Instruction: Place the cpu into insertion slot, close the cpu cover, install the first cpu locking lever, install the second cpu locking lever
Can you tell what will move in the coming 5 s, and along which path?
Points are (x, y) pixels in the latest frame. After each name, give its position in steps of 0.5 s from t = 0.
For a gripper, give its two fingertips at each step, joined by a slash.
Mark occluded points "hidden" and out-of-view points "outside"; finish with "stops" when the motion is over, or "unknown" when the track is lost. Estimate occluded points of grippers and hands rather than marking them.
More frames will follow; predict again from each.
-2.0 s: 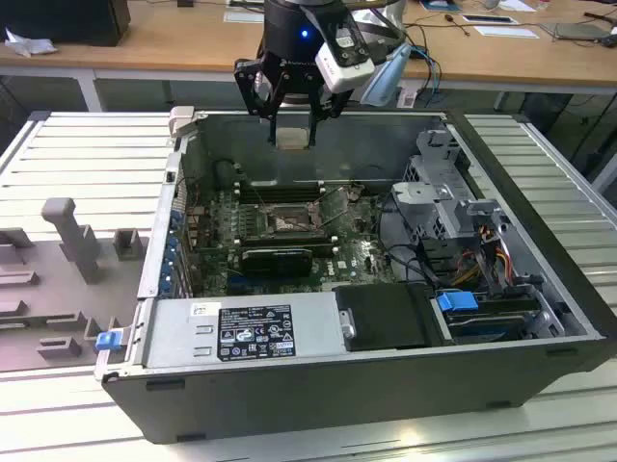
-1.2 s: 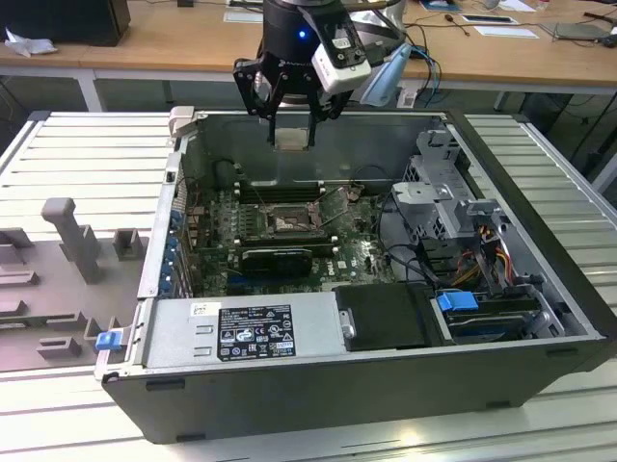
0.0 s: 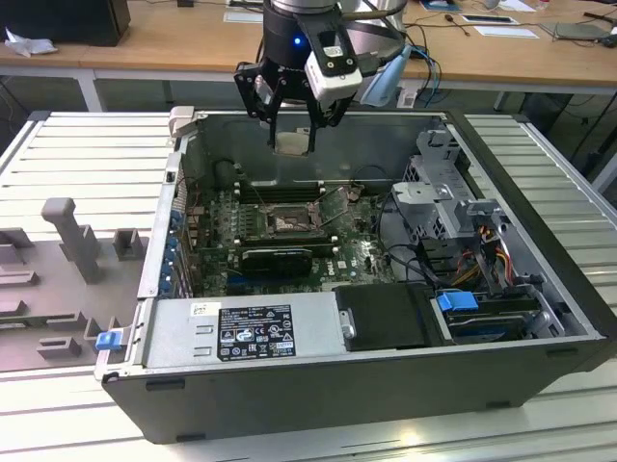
gripper: (309, 149)/(276, 146) (309, 150)/(277, 146) (310, 152)/(278, 145) (311, 152)/(279, 145) (311, 153)/(280, 144) (311, 154)/(281, 144) (312, 154)/(283, 143) (312, 156)/(285, 143) (312, 158)/(287, 144) stops

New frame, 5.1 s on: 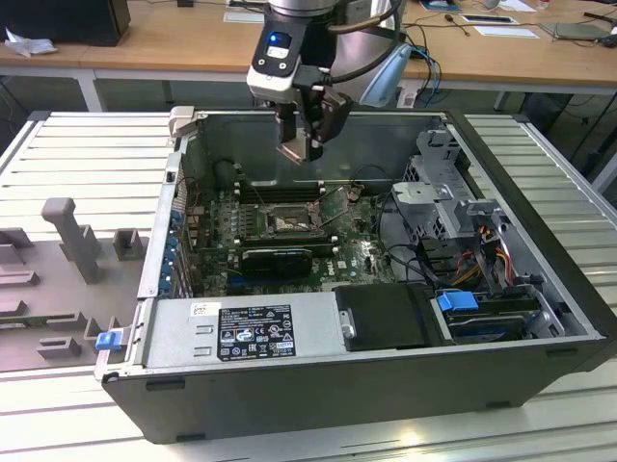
square silver CPU: (300, 148) (300, 148) (300, 149) (301, 150) (301, 151) (302, 153) (303, 154) (303, 155) (304, 157) stops
gripper: (312, 160)/(290, 144) (312, 161)/(291, 144) (311, 161)/(292, 145) (311, 162)/(293, 145) (311, 164)/(294, 146) (310, 165)/(295, 147) (309, 167)/(298, 148) (308, 168)/(298, 149) (307, 170)/(300, 150) stops

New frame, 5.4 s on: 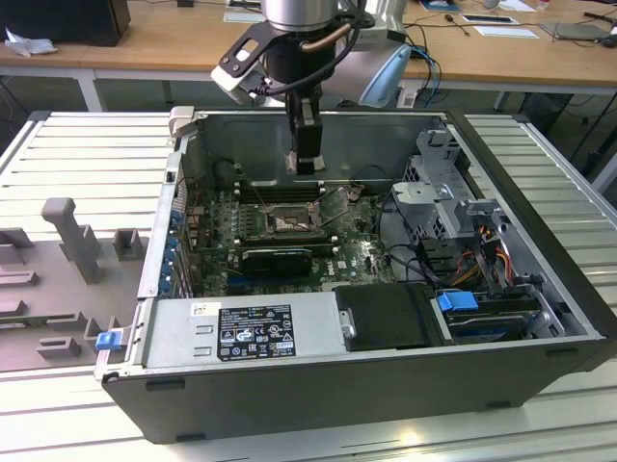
square silver CPU: (305, 162) (304, 168) (303, 175) (303, 182) (302, 186) (302, 190) (302, 193) (301, 196) (301, 202) stops
gripper: (305, 175)/(301, 155) (304, 181)/(301, 160) (302, 190)/(300, 170) (302, 195)/(299, 175) (302, 199)/(299, 178) (301, 202)/(299, 182) (301, 204)/(299, 184) (301, 207)/(298, 187) (300, 214)/(298, 194) stops

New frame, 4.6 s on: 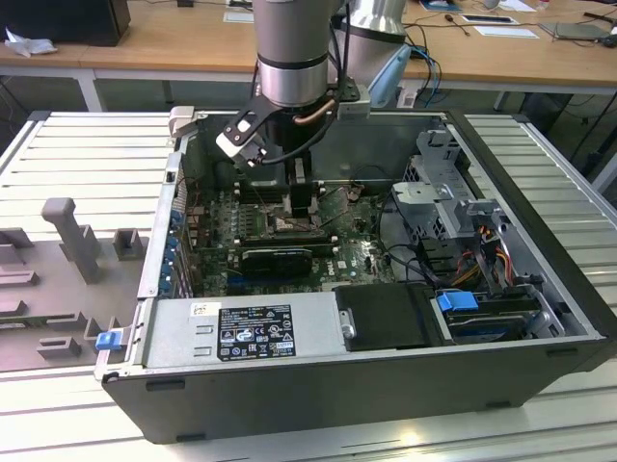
square silver CPU: (300, 205) (299, 206) (295, 209) (293, 211) (291, 212) (290, 215) stops
gripper: (300, 217)/(297, 197) (299, 219)/(297, 199) (296, 220)/(294, 200) (291, 221)/(289, 202) (291, 225)/(289, 205) (290, 228)/(289, 209) (290, 231)/(288, 211) (290, 231)/(288, 212) (290, 232)/(288, 210) (290, 230)/(288, 208) (290, 224)/(289, 207)

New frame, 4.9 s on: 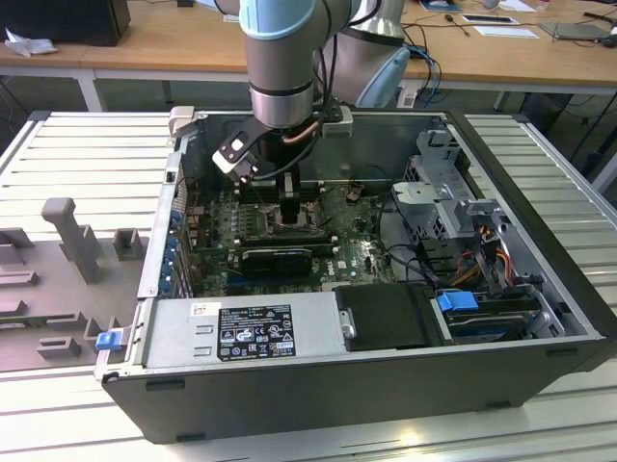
gripper: (290, 225)/(289, 206) (290, 218)/(289, 212) (290, 214)/(290, 213) (290, 213)/(290, 213) (290, 211)/(290, 211) (295, 211)/(295, 211) (298, 211)/(298, 211) (299, 209)/(299, 209) (301, 209)/(301, 208) (302, 206)/(302, 206) (302, 201)/(302, 201)

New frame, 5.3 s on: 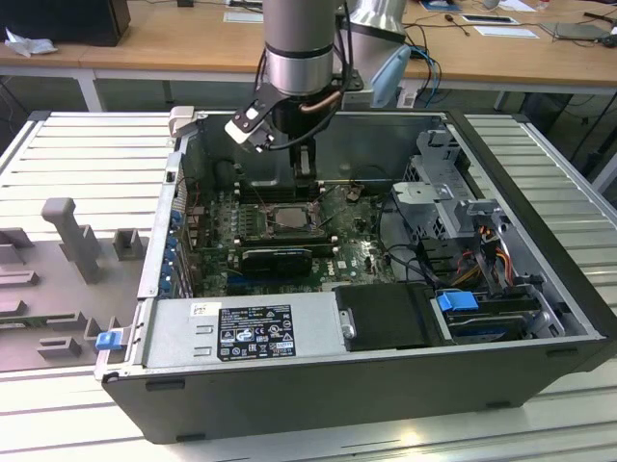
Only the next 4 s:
gripper: (303, 197)/(303, 197) (308, 195)/(308, 194) (317, 194)/(317, 194) (320, 191)/(320, 191) (330, 191)/(330, 191) (339, 191)/(339, 191) (348, 193)/(348, 193) (355, 194)/(354, 194) (355, 199)/(355, 198)

